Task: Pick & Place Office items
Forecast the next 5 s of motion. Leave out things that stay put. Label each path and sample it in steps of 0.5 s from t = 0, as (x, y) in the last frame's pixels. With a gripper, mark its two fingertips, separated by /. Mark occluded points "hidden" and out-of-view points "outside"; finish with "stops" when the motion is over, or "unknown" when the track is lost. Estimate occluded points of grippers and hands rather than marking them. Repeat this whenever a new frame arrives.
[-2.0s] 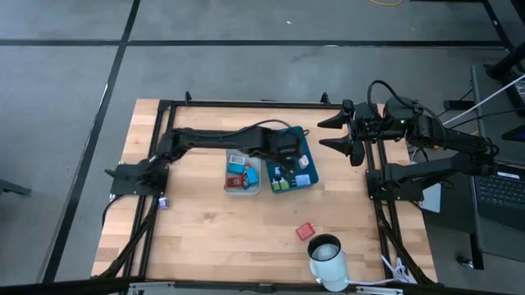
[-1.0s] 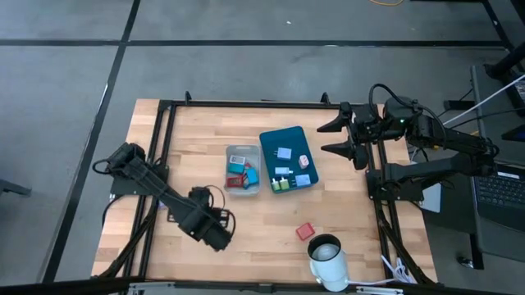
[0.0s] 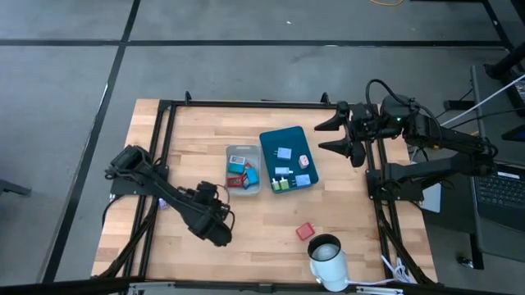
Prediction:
robot's left gripper: (197, 193)/(210, 197) (189, 195)/(185, 208) (152, 194)/(142, 206) (158, 200)/(141, 208) (167, 211)/(152, 218) (161, 215)/(148, 222) (165, 208)/(152, 216) (167, 200)/(160, 208) (160, 203)/(151, 211) (166, 201)/(156, 209) (179, 206)/(171, 215)
robot's right gripper: (318, 145)/(314, 129) (312, 130)/(310, 116) (297, 121)/(297, 110) (288, 124)/(289, 113) (289, 121)/(289, 109) (285, 124)/(287, 113) (282, 127)/(284, 116) (282, 134)/(283, 122) (283, 142)/(282, 129) (283, 142)/(282, 129) (283, 137)/(282, 124)

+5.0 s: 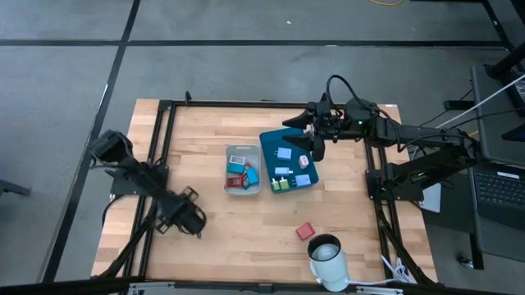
robot's left gripper: (179, 206)/(171, 215) (174, 205)/(165, 214) (169, 203)/(160, 212) (166, 200)/(156, 208) (165, 208)/(165, 208) (177, 210)/(177, 210) (154, 199)/(154, 199) (154, 203)/(154, 203) (190, 217)/(190, 217) (205, 226)/(205, 227) (227, 203)/(230, 216)

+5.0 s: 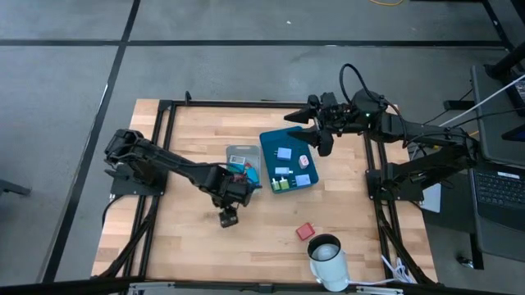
robot's left gripper: (227, 203)/(230, 216) (236, 197)/(244, 208) (228, 209)/(239, 216) (222, 213)/(232, 222) (221, 219)/(230, 228) (223, 224)/(228, 228) (235, 223)/(241, 227) (262, 181)/(267, 185) (267, 156)/(271, 160) (281, 154)/(285, 158) (283, 148)/(287, 152)
robot's right gripper: (286, 132)/(284, 118) (289, 129)/(285, 116) (298, 149)/(288, 135) (300, 151)/(289, 138) (300, 152)/(289, 138) (300, 151)/(289, 137) (300, 151)/(289, 136) (301, 149)/(289, 134) (300, 140)/(289, 126) stops

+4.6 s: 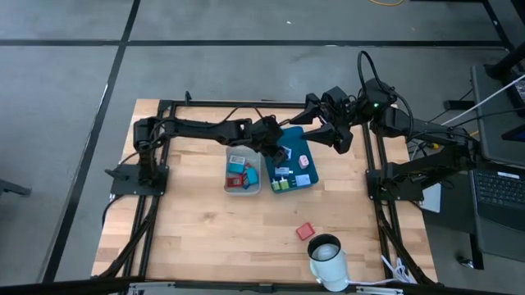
robot's left gripper: (284, 153)/(288, 157) (284, 148)/(287, 152) (292, 145)/(299, 154) (284, 123)/(289, 138) (266, 153)/(276, 168) (252, 163)/(264, 178) (230, 186)/(239, 204) (225, 195)/(233, 211) (228, 198)/(237, 210) (232, 191)/(241, 201) (233, 188)/(242, 198)
robot's right gripper: (299, 136)/(289, 123) (299, 136)/(289, 123) (298, 130)/(289, 121) (294, 120)/(287, 113) (287, 152)/(288, 146) (254, 172)/(253, 164) (231, 193)/(230, 187) (285, 227)/(285, 227) (306, 230)/(306, 230) (306, 226)/(306, 226) (314, 220)/(314, 220)

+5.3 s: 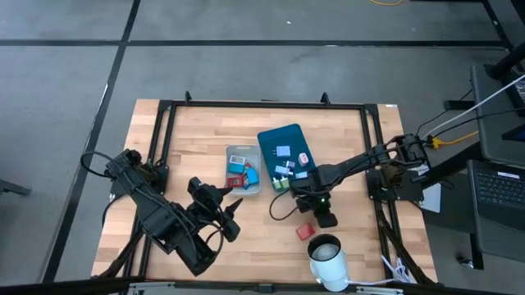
small purple charger: (290, 165) (290, 165) hidden hidden hidden hidden (306, 160) stops
teal tray: (287, 157) (287, 157) (302, 163) (297, 159) (294, 157) stops
pink charger: (303, 159) (303, 159) hidden hidden (331, 202) (331, 202) hidden (331, 202) (330, 203) (329, 205) hidden
robot's left gripper: (233, 188)/(242, 198) (233, 189)/(242, 199) (233, 195)/(241, 205) (233, 196)/(242, 206) (233, 197)/(242, 207) (233, 198)/(241, 209) stops
robot's right gripper: (321, 224)/(321, 224) (286, 222)/(286, 222) (311, 221)/(311, 221) (301, 219)/(301, 219) (290, 202)/(290, 202) (314, 197)/(314, 197) (334, 211)/(334, 210) (328, 203)/(339, 196) (323, 206)/(335, 200) (322, 205)/(330, 202) (306, 198)/(313, 194)

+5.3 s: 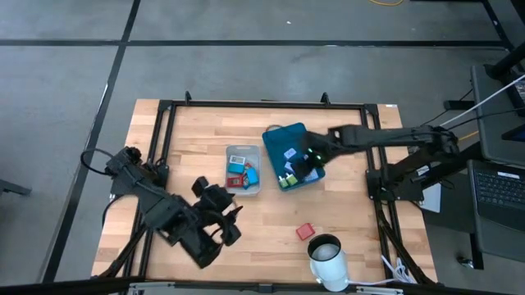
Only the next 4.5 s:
red square case: (305, 231) (305, 231) (305, 231) (305, 231) (305, 231) hidden hidden (304, 219) stops
robot's left gripper: (235, 196)/(242, 206) (251, 186)/(257, 195) (277, 203)/(282, 211) (295, 215)/(302, 225) (300, 226)/(305, 235) (301, 234)/(305, 242) (296, 224)/(302, 236) (283, 224)/(289, 235) (294, 214)/(296, 228) (297, 206)/(289, 218)
robot's right gripper: (300, 170)/(307, 165) (294, 160)/(303, 153) (300, 148)/(310, 142) (313, 143)/(322, 137) (314, 145)/(324, 139) (314, 145)/(323, 140) (314, 146)/(323, 140) (314, 146)/(323, 140) (314, 147)/(322, 141) (308, 141)/(315, 135)

